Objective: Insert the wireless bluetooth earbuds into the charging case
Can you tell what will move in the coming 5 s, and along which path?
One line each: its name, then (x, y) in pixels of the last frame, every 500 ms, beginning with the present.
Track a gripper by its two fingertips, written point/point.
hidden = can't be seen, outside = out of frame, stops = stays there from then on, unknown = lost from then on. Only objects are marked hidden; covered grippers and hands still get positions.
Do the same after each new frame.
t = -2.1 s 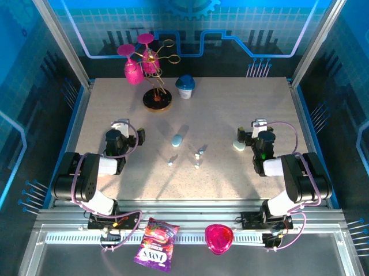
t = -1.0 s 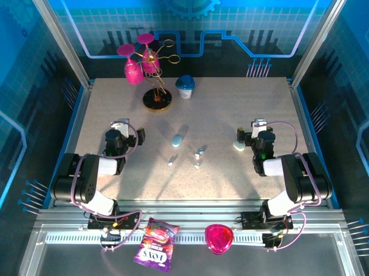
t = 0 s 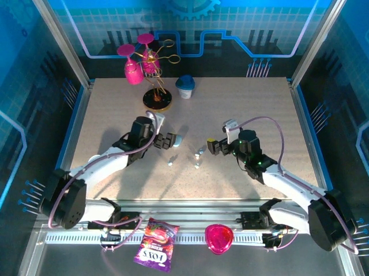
light blue charging case: (176, 140) hidden hidden hidden (187, 131) (196, 138) (202, 142) (204, 141) (202, 132) stops
robot's left gripper: (155, 127)/(173, 135) (169, 135)/(183, 139) (169, 140)/(181, 144) (170, 143)/(178, 145) (177, 138)/(182, 141) (193, 138)/(196, 144) (201, 141)/(203, 148) (199, 137)/(205, 155) (198, 128)/(205, 149) (196, 127)/(201, 142) (196, 129)/(200, 140)
robot's right gripper: (210, 139)/(228, 130) (206, 156)/(222, 146) (207, 156)/(224, 147) (207, 157)/(224, 148) (209, 150)/(227, 144) (213, 136)/(220, 139) (207, 140)/(209, 143) (207, 139)/(207, 141) (206, 129)/(206, 132) stops

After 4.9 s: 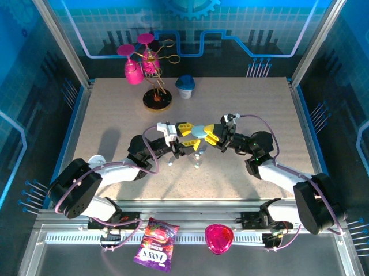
light blue charging case: (199, 132) (199, 132) (198, 134) (197, 135) (196, 136) (195, 139) (195, 141) (195, 141) (195, 142) (185, 136) (185, 133)
robot's left gripper: (196, 128)/(200, 140) (198, 130)/(201, 142) (199, 132)/(201, 143) (199, 133)/(201, 141) (197, 133)/(198, 141) (197, 139)/(198, 146) (196, 141)/(197, 147) (196, 142)/(197, 148) (197, 145)/(197, 152) (186, 137)/(187, 144) (185, 135)/(187, 142)
robot's right gripper: (205, 130)/(203, 132) (205, 130)/(203, 133) (203, 132)/(202, 135) (202, 133)/(201, 136) (208, 132)/(209, 135) (200, 147)/(209, 130) (198, 146)/(209, 128) (199, 140)/(212, 124) (201, 137)/(215, 120) (216, 129)/(231, 123) (207, 149)/(219, 149)

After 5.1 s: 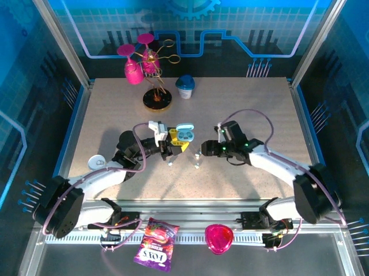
light blue earbud: (201, 152) (201, 152) (201, 152) hidden hidden (201, 152) hidden hidden hidden hidden (212, 149)
robot's right gripper: (203, 149)/(215, 149) (189, 144)/(199, 143) (188, 148)/(199, 147) (195, 155)/(205, 153) (200, 147)/(209, 144) (202, 152)/(206, 151) (199, 153)/(204, 151) (199, 153)/(204, 151) (200, 154)/(204, 152) (208, 148)/(211, 147) (209, 146)/(211, 147)

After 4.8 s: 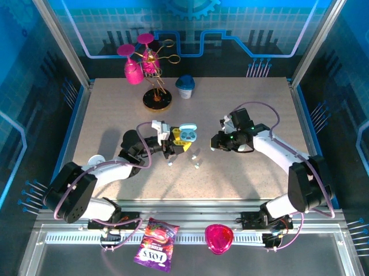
light blue charging case: (188, 133) (190, 134) (193, 135) (193, 136) (193, 136) (193, 136) (193, 135) (181, 126) (181, 129) (181, 131) (182, 132)
light blue earbud: (213, 148) (210, 150) (205, 144) (200, 139) (197, 138) (196, 138) (195, 138) (184, 129) (184, 132) (185, 134) (185, 135)
robot's left gripper: (189, 134)/(191, 141) (191, 136)/(193, 142) (194, 138)/(195, 144) (194, 138)/(195, 144) (194, 138)/(195, 144) (194, 138)/(195, 144) (193, 137)/(194, 143) (182, 127)/(184, 134) (184, 129)/(185, 137) (184, 132)/(185, 140) (184, 132)/(186, 141)
robot's right gripper: (211, 146)/(213, 146) (210, 146)/(212, 147) (206, 140)/(208, 141) (200, 136)/(201, 137) (197, 135)/(199, 136) (196, 136)/(199, 137) (197, 135)/(205, 136) (203, 141)/(213, 142) (182, 148)/(190, 148) (165, 159)/(170, 157) (163, 168)/(168, 166)

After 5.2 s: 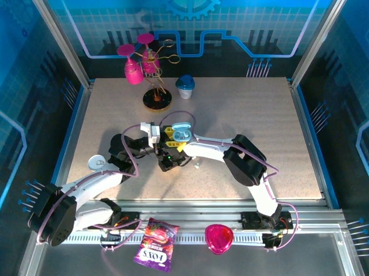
light blue charging case: (182, 132) (181, 132) (181, 132) (180, 133) (181, 133) (181, 131) (183, 124) (187, 122) stops
light blue earbud: (185, 135) (185, 135) (184, 135) (184, 136) (184, 136) (185, 134) (186, 127) (190, 124) hidden hidden hidden
robot's left gripper: (184, 132)/(186, 141) (184, 132)/(186, 141) (184, 132)/(185, 141) (183, 132)/(184, 141) (183, 133)/(185, 141) (183, 132)/(185, 140) (184, 124)/(187, 131) (189, 122)/(192, 129) stops
robot's right gripper: (165, 168)/(170, 165) (168, 164)/(173, 161) (171, 160)/(176, 157) (172, 159)/(175, 157) (172, 160)/(174, 158) (183, 159)/(186, 158) (208, 140)/(210, 139) (197, 128)/(199, 128) (184, 122)/(186, 122) (184, 124)/(186, 123) (184, 124)/(189, 122)

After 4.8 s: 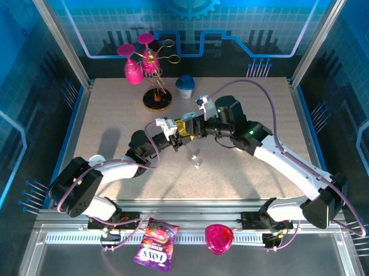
light blue charging case: (190, 121) (190, 122) (191, 126) (191, 128) (191, 129) (191, 128) (191, 128) (200, 126) (206, 122) stops
robot's left gripper: (191, 123)/(195, 129) (191, 123)/(195, 129) (193, 126)/(196, 133) (192, 129)/(195, 136) (191, 127)/(195, 134) (191, 126)/(195, 133) (191, 125)/(194, 132) (187, 126)/(196, 144) (181, 133)/(193, 149) (180, 136)/(192, 151) (183, 135)/(194, 151)
robot's right gripper: (184, 124)/(188, 123) (184, 123)/(193, 119) (192, 120)/(208, 114) (193, 120)/(209, 117) (198, 127)/(209, 128) (194, 129)/(196, 134) (193, 127)/(193, 129) (205, 128)/(207, 130) (206, 121)/(209, 123) (201, 117)/(206, 119) (214, 118)/(229, 121)

